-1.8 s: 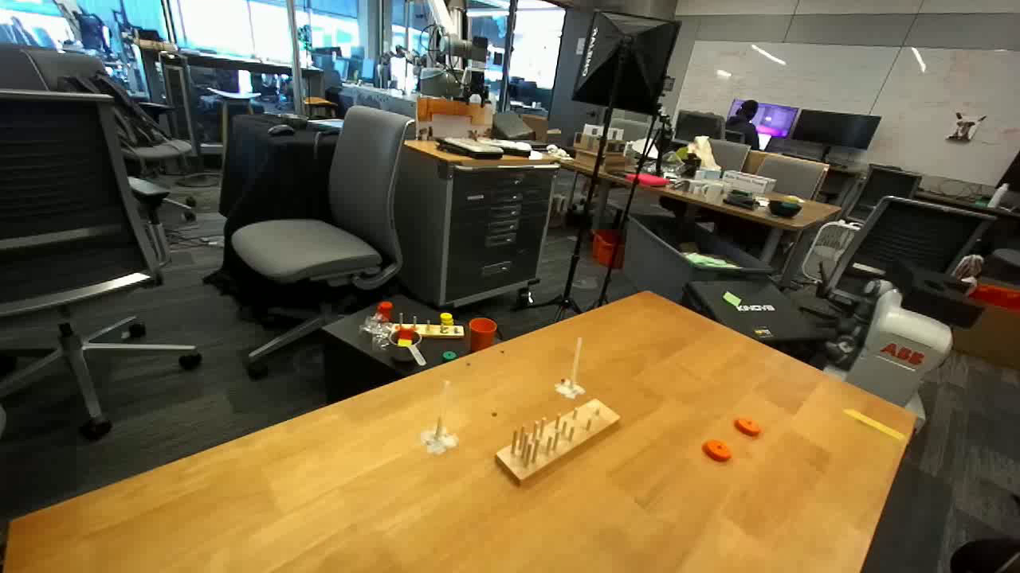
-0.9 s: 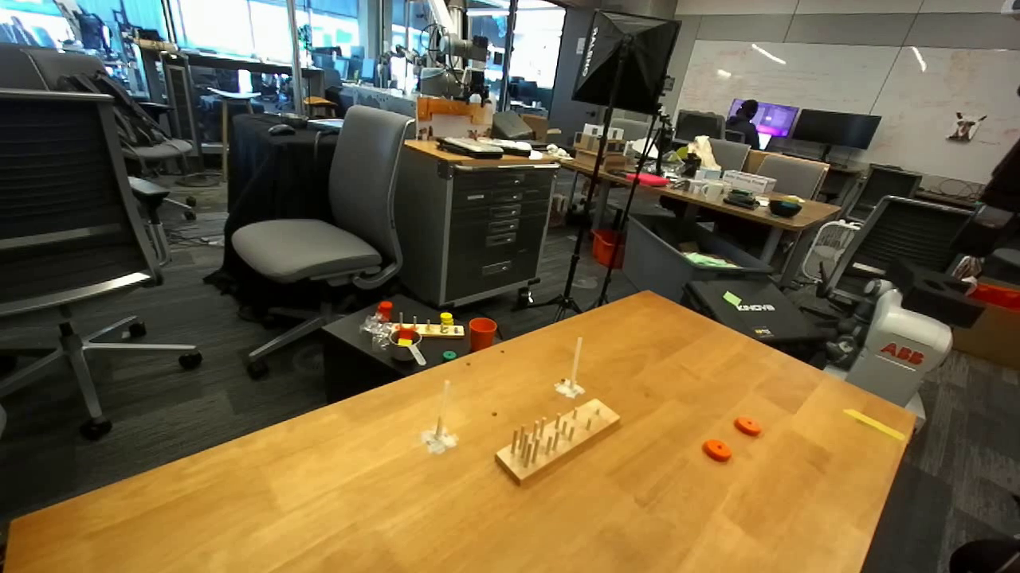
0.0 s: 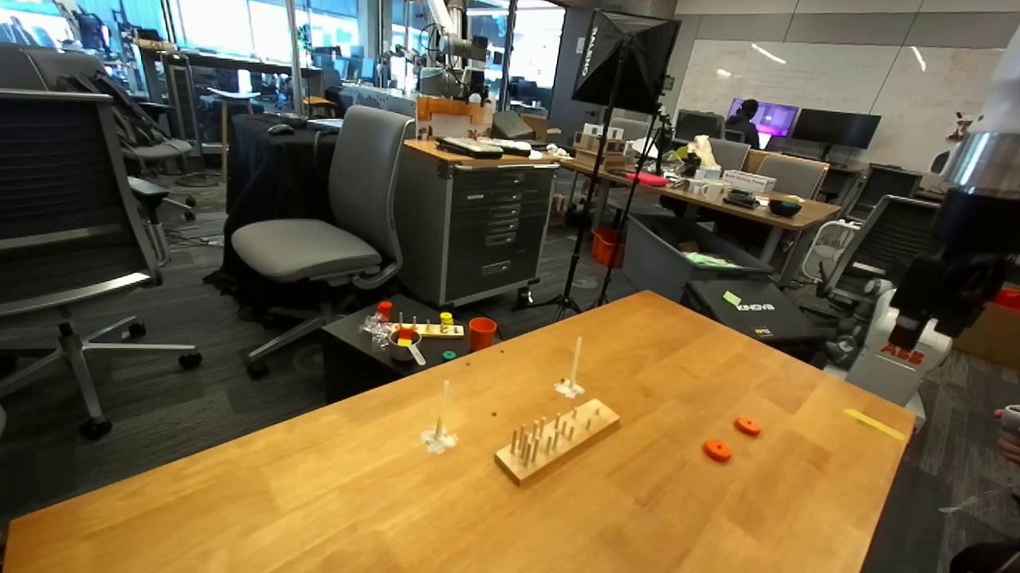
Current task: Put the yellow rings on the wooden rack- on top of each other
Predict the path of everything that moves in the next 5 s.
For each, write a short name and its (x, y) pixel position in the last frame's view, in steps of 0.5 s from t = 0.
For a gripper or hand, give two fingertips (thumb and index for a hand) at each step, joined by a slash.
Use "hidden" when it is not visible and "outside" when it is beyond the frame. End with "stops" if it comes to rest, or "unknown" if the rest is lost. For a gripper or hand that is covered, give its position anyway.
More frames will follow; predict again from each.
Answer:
orange ring: (717, 450) (717, 450) (717, 450) (717, 450) (717, 450) (717, 450) (717, 450) (714, 448) (696, 440) (660, 426) (623, 412)
white VR controller: (1015, 422) (985, 443) hidden hidden (1015, 422) (1014, 427) (1014, 432) (1013, 419) (1005, 396) (992, 384) (979, 372)
operator's hand: (1017, 407)/(996, 414) (990, 434)/(951, 426) outside (1018, 398)/(1012, 403) (1018, 402)/(1006, 407) (1018, 411)/(1001, 418) (1018, 418)/(1002, 426) (1017, 406)/(999, 419) (1009, 384)/(985, 401) (995, 374)/(965, 385) (980, 364)/(945, 369)
gripper: (945, 331)/(903, 343) (878, 395)/(827, 405) (797, 406)/(743, 413) (792, 415)/(738, 420) (781, 424)/(725, 425) (757, 438)/(701, 436) (750, 449)/(695, 446) (723, 451)/(697, 449) (715, 438)/(690, 435) (673, 416)/(649, 413) (636, 414)/(611, 412)

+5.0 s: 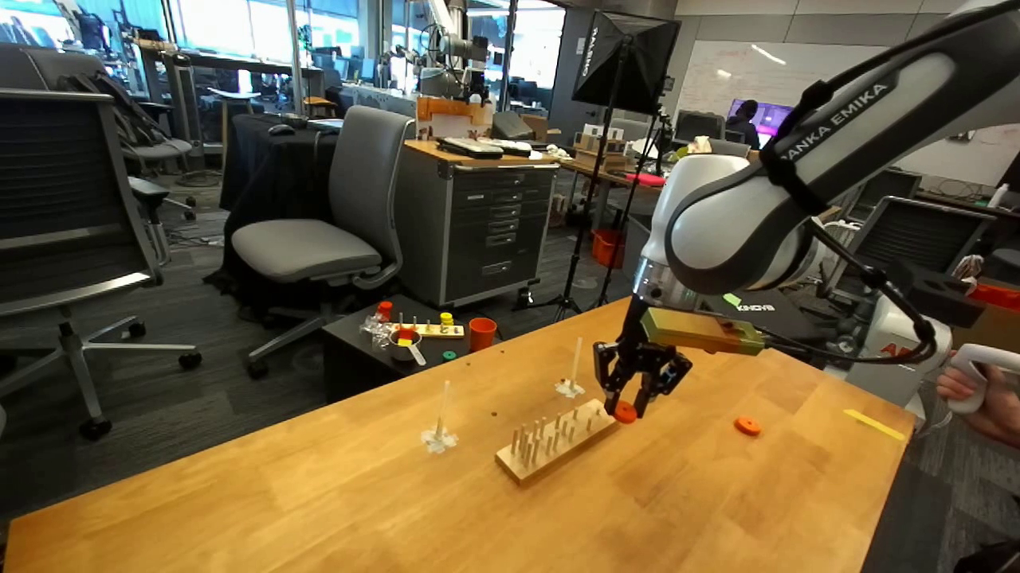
orange ring: (623, 412) (599, 405) (592, 410) (591, 417) stops
white VR controller: (979, 372) (961, 373) (965, 380) (964, 385) (960, 388) (959, 388) (958, 387) (964, 394) (967, 398) (962, 394) (957, 387)
operator's hand: (980, 364)/(945, 369) (961, 365)/(926, 365) (965, 373)/(930, 374) (961, 377)/(929, 380) (958, 380)/(926, 385) (956, 380)/(924, 384) (955, 379)/(923, 384) (960, 386)/(928, 393) (963, 390)/(931, 397) (957, 386)/(925, 389) (953, 379)/(923, 384)
gripper: (636, 414)/(611, 412) (611, 407)/(586, 405) (605, 411)/(580, 409) (604, 418)/(579, 417) stops

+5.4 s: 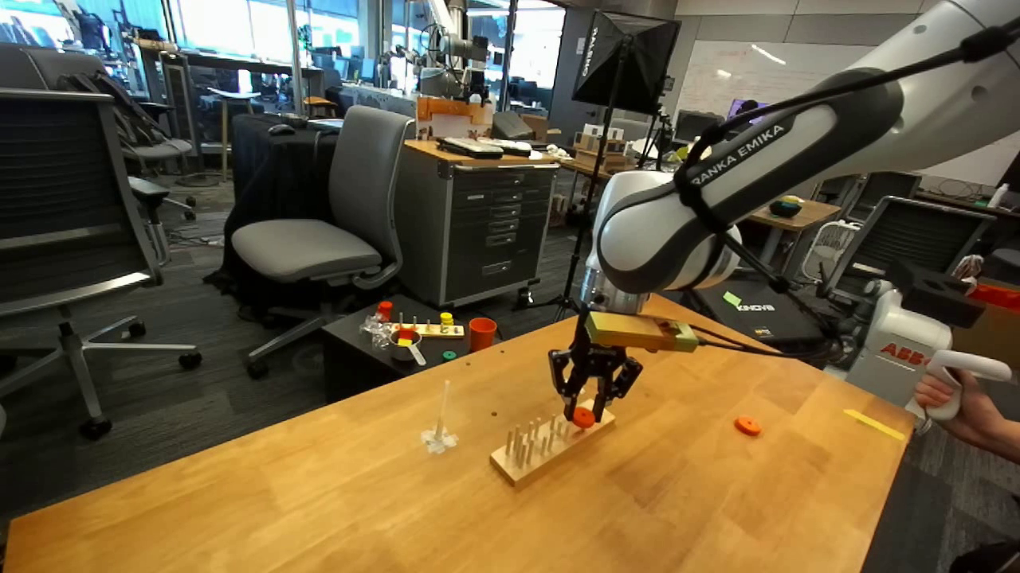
white VR controller: (956, 377) (955, 389) (961, 386) (967, 383) (974, 379) stops
operator's hand: (953, 369)/(923, 377) (950, 381)/(920, 388) (957, 378)/(925, 385) (964, 375)/(931, 381) (971, 371)/(937, 377) (975, 365)/(942, 371) (976, 365)/(943, 372) (974, 368)/(942, 376) (970, 374)/(938, 382) (970, 376)/(936, 380) (974, 373)/(937, 362)

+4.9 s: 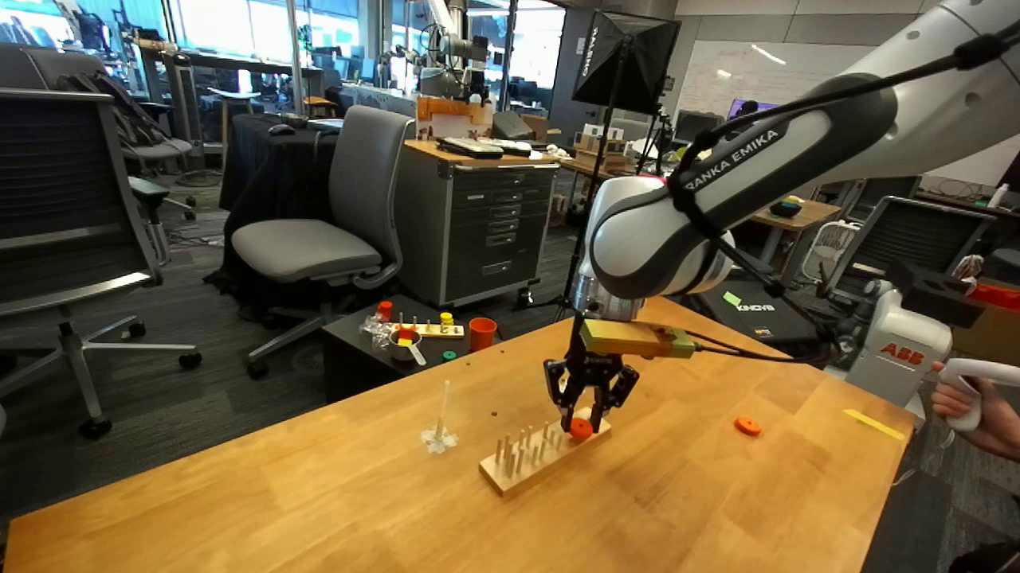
white VR controller: (974, 384) (987, 357) (1011, 382) (1017, 408) (1016, 417) (1015, 425) (1015, 425) hidden hidden (1017, 435) (1013, 405)
operator's hand: (972, 377)/(934, 366) (989, 348)/(957, 336) (1016, 367)/(996, 369) (1018, 397)/(1004, 402) (1018, 405)/(1005, 411) (1018, 413)/(1006, 421) (1018, 420)/(1008, 434) (1018, 432)/(1010, 445) (1018, 439)/(1012, 451) (1018, 433)/(1010, 448) (1016, 394)/(995, 406)
gripper: (593, 430)/(568, 430) (607, 416)/(557, 415) (658, 377)/(606, 377) (730, 398)/(677, 400) (772, 418)/(717, 419) (787, 421)/(732, 420) (769, 422)/(713, 415) (772, 425)/(717, 414) (774, 433)/(718, 419) (759, 433)/(725, 424) (747, 426)/(722, 420)

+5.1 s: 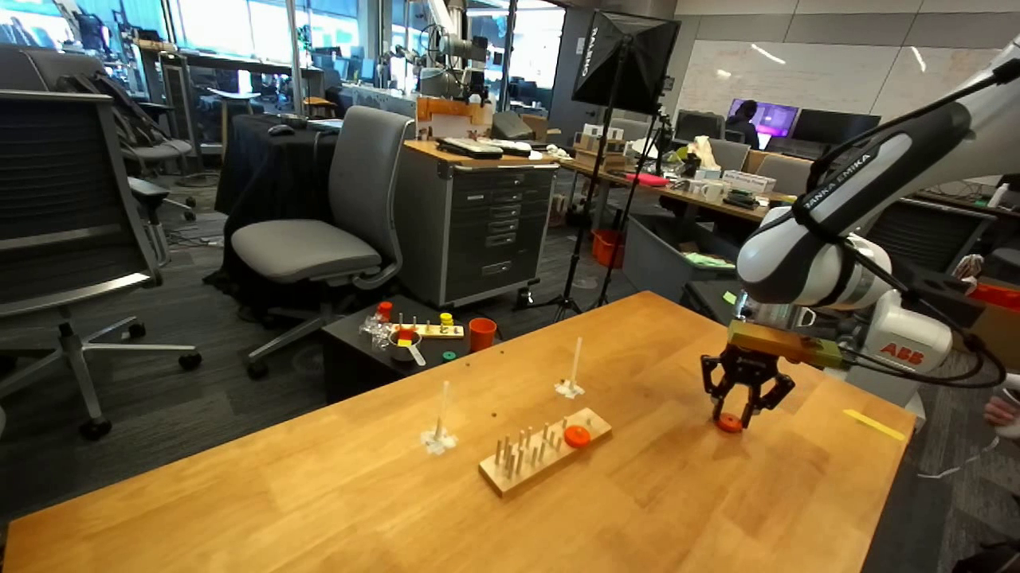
orange ring: (730, 423) (689, 414) (648, 405) (620, 405) (602, 418) (588, 427) stops
white VR controller: (1012, 401) (1002, 386) (992, 370) (979, 372) (969, 377) (962, 379) (960, 381) (960, 384) (962, 385) (973, 348) (1006, 287)
operator's hand: (1015, 388)/(993, 399) (1005, 374)/(978, 383) (995, 360)/(963, 366) (980, 365)/(945, 370) (968, 369)/(934, 373) (960, 371)/(927, 375) (957, 373)/(925, 378) (955, 376)/(925, 381) (958, 377)/(927, 382) (977, 341)/(942, 335) (1011, 275)/(988, 275)
gripper: (743, 426)/(718, 419) (699, 411)/(674, 405) (659, 405)/(635, 400) (632, 403)/(607, 401) (615, 421)/(590, 421) (599, 426)/(574, 427) (592, 424)/(567, 426) (593, 425)/(568, 427) (596, 426)/(572, 427) (607, 418)/(561, 420) (608, 357)/(555, 355)

